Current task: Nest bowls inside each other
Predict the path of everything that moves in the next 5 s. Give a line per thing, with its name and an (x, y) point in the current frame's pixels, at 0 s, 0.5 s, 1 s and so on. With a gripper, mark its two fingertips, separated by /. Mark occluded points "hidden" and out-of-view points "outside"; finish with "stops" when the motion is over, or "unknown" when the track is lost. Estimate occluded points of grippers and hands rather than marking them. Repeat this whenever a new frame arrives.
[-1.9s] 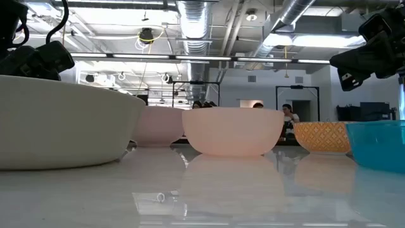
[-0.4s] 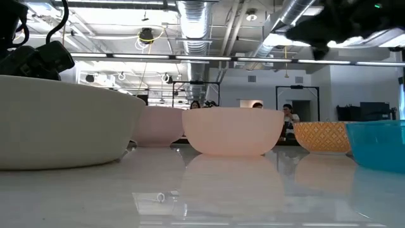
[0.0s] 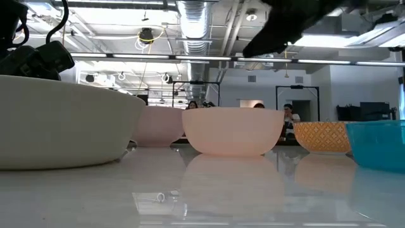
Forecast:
peach translucent bowl: (233, 131) (233, 131) (233, 131) (211, 118) (169, 42) (151, 79) (153, 101) (154, 117) stops
robot's right gripper: (239, 57)/(239, 61) (225, 110)/(228, 107) (229, 134)/(231, 131) (207, 100)/(207, 100) (181, 56)/(182, 57) (170, 92)/(171, 93) (167, 108)/(168, 109) (171, 113)/(175, 115) (166, 99)/(178, 106) (169, 95)/(183, 95) (175, 113)/(189, 109)

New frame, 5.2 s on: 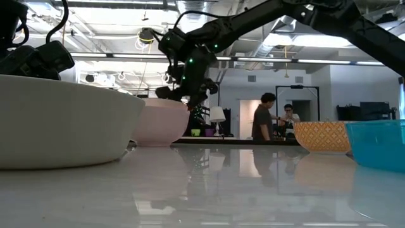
white bowl: (52, 122) (52, 122) (52, 122) (52, 122) (66, 112) (102, 87) (137, 62) (145, 75) (152, 89) (158, 91) (159, 90)
robot's right gripper: (175, 112)/(190, 108) (155, 79)/(169, 79) (137, 40)/(122, 49) (136, 107)/(113, 94) (126, 116)/(112, 106) (164, 46)/(155, 45) (165, 58)/(162, 57) (160, 72)/(159, 71) (162, 84)/(161, 83) stops

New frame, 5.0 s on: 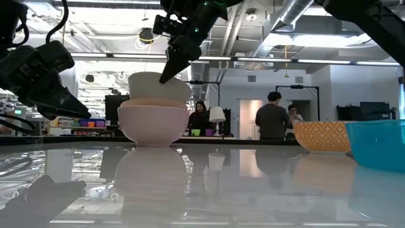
white bowl: (159, 90) (156, 100) (154, 109) (154, 109) (154, 112) stops
orange patterned bowl: (325, 137) (325, 137) (325, 137) (325, 137) (325, 137) (325, 137) (325, 137) (325, 137) (325, 137) (323, 135) (320, 131)
robot's right gripper: (160, 83)/(160, 83) (157, 90)/(157, 89) (152, 76)/(155, 74) (144, 89)/(149, 85) (146, 95)/(150, 91) (169, 73)/(170, 70) (274, 30)/(271, 36) (336, 84)/(331, 86) (326, 98)/(317, 97) (324, 142)/(316, 136) (322, 142)/(321, 141)

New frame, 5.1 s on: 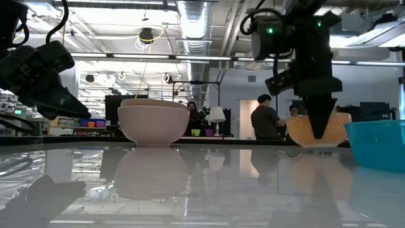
orange patterned bowl: (319, 130) (270, 96) (193, 69) (170, 88) (155, 102) (154, 109) hidden hidden hidden hidden hidden
robot's right gripper: (321, 137)/(320, 136) (280, 80)/(280, 80) (185, 74)/(186, 74) (155, 97)/(156, 97) (144, 102)/(145, 101) (148, 113)/(149, 113) (153, 112)/(157, 108) (175, 104)/(177, 102) (213, 54)/(214, 62) (314, 27)/(303, 44) outside

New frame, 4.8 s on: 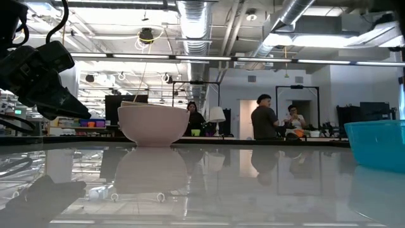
blue translucent bowl: (389, 146) (389, 146) (389, 146) (358, 118) (307, 71) (205, 46) (156, 84) (159, 97) (166, 104) (161, 113) (161, 114)
robot's right gripper: outside outside (392, 122)/(391, 125) (402, 160)/(399, 158) (331, 81)/(331, 82) (182, 29)/(183, 30) (145, 84)/(145, 84) (147, 105)/(149, 104) (153, 106)/(158, 104) (145, 101)/(151, 99) (139, 64)/(148, 66)

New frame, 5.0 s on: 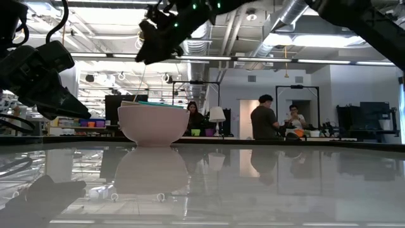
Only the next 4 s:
robot's right gripper: (139, 64)/(148, 66) (126, 95)/(134, 96) (132, 101)/(138, 102) (134, 51)/(140, 53) (211, 7)/(211, 11) (280, 33)/(278, 36) (317, 63)/(313, 66) (315, 89)/(312, 91) (323, 111)/(321, 112)

